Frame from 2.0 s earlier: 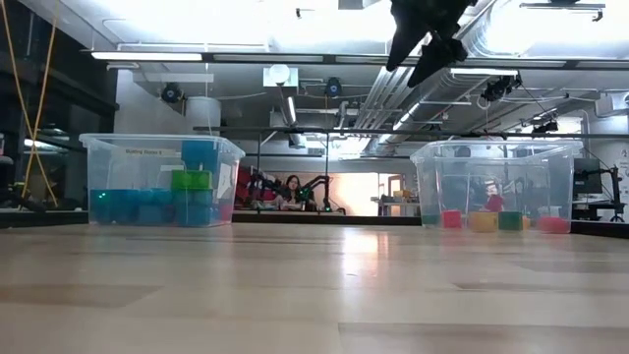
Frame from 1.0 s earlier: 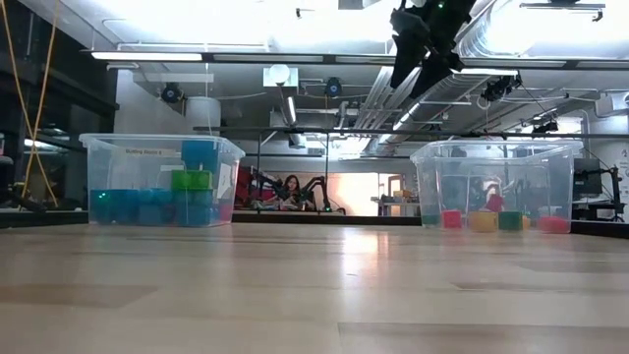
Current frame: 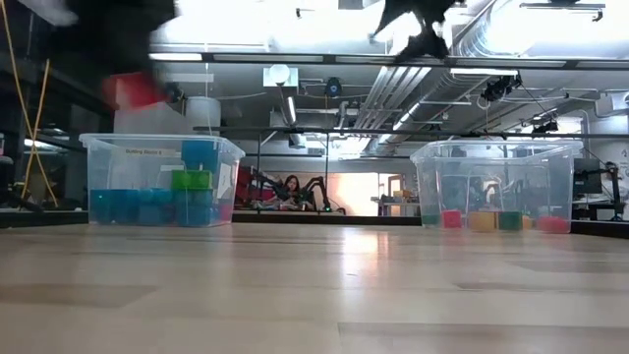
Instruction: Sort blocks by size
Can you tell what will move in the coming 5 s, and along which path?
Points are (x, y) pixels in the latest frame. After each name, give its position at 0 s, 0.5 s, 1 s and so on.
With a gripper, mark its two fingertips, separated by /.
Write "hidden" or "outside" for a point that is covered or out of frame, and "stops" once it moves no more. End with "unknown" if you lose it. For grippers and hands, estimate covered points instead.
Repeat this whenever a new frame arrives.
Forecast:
red block: (133, 89) (351, 84) (412, 119) (434, 165) (456, 211) (460, 220) stops
yellow block: hidden hidden hidden hidden hidden hidden hidden hidden hidden (0, 230) (261, 83)
robot's left gripper: (139, 106)/(147, 102) (375, 79)/(379, 72) (443, 67)/(448, 62) (443, 107)/(454, 99) (428, 81)/(437, 54) (254, 68)/(267, 25) outside (27, 73)/outside (24, 208)/outside outside (262, 97)/(264, 93)
robot's right gripper: (370, 43)/(387, 69) outside outside outside outside outside outside outside outside outside outside

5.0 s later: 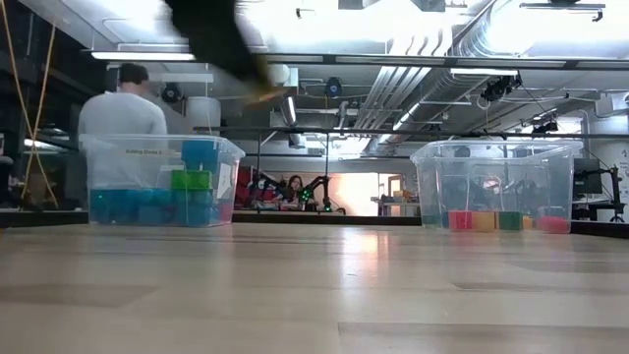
yellow block: (261, 83) (341, 131) (421, 180) (485, 219) stops
orange block: hidden hidden hidden hidden hidden hidden hidden hidden hidden (500, 81) (513, 94)
robot's left gripper: (262, 97)/(264, 93) (423, 114)/(430, 106) (436, 111)/(444, 106) (427, 100)/(446, 85) (336, 81)/(344, 53) (288, 80)/(296, 48) (289, 77)/(295, 51) (288, 80)/(293, 55) (288, 78)/(295, 53) (294, 50)/(302, 24) (294, 50)/(301, 20)
robot's right gripper: outside outside outside outside outside (611, 37)/(577, 89) outside outside outside (489, 113)/(491, 113) (504, 108)/(512, 107)

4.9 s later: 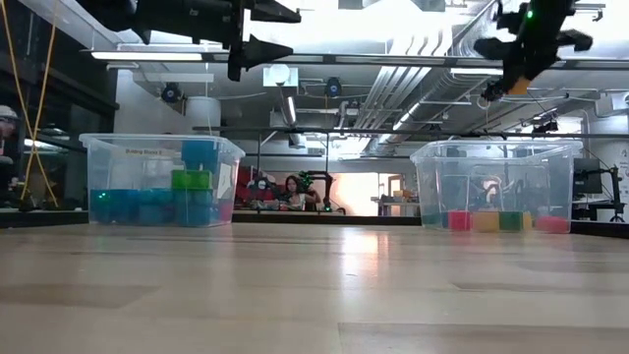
orange block: (517, 85) (499, 131) (478, 220) stops
robot's left gripper: (295, 51)/(302, 22) (282, 34)/(288, 4) (268, 33)/(276, 4) (223, 23)/(223, 5) (198, 42)/(198, 42) (201, 63)/(201, 63) (201, 67)/(201, 67) (190, 53)/(190, 53) (176, 93)/(176, 93) (168, 90)/(168, 90) (168, 92)/(168, 92)
robot's right gripper: (506, 91)/(515, 90) (487, 139)/(497, 140) (461, 124)/(482, 131) (436, 59)/(442, 69) (421, 32)/(421, 33) (452, 1)/(452, 1) outside (497, 63)/(497, 63) (511, 146)/(510, 146) (507, 81)/(507, 81) (497, 75)/(496, 75)

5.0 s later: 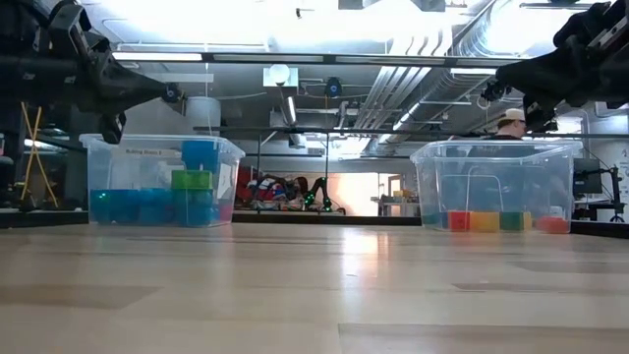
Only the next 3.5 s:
robot's left gripper: (168, 92)/(168, 92) (167, 90)/(167, 90) (143, 70)/(143, 70) (146, 75)/(146, 75) stops
robot's right gripper: (497, 75)/(496, 75) (495, 80)/(495, 81) (495, 88)/(495, 88) stops

